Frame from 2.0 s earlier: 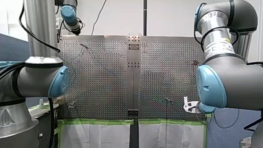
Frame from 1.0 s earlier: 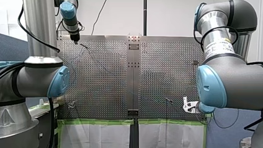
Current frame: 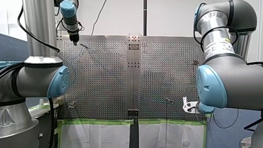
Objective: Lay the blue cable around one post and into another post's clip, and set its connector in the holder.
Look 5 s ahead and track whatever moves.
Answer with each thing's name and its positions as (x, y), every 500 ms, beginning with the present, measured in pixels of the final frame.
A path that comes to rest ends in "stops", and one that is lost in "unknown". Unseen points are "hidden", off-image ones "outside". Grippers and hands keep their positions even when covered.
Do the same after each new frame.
robot's left gripper: (76, 42) (76, 41) (80, 34) (89, 38) (97, 45) (107, 40) (112, 45) (118, 60) (121, 77) (118, 93) (123, 94)

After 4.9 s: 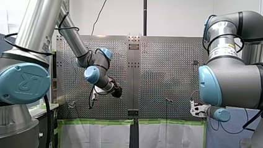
robot's left gripper: (122, 95) (130, 92) (141, 92) (150, 92) (154, 96) (154, 104) (152, 110) (154, 114) (152, 106) (151, 105) (149, 105)

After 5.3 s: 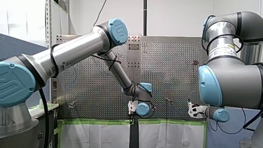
robot's left gripper: (149, 104) (148, 104) (150, 104) (154, 104) (157, 109) (159, 106) (160, 108) (160, 106) (160, 106) (159, 106) (160, 109)
robot's right gripper: (193, 108) (193, 108) (193, 108) (197, 108) (199, 107) (202, 107) (202, 107) stops

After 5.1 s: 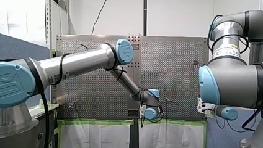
robot's left gripper: (160, 109) (161, 106) (159, 105) (158, 105) (159, 105) (159, 103) stops
robot's right gripper: (203, 105) (203, 105) (204, 105) (203, 104) (201, 103) (201, 102) (199, 99) (199, 98) (200, 97) (201, 96) (202, 96)

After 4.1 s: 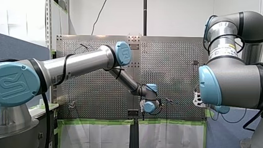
robot's left gripper: (160, 102) (160, 102) (159, 103) (157, 104) (158, 101) (159, 106) (162, 105) (162, 104) (162, 104) (160, 99) (159, 90)

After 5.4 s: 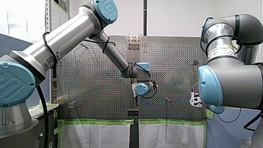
robot's left gripper: (154, 84) (149, 80) (145, 75) (140, 72) (133, 66) (129, 71) (124, 78) (118, 87) stops
robot's right gripper: (197, 97) (196, 97) (196, 97) (195, 97) (194, 97) (193, 97) (193, 97) (194, 97) (194, 97) (195, 95) (196, 87)

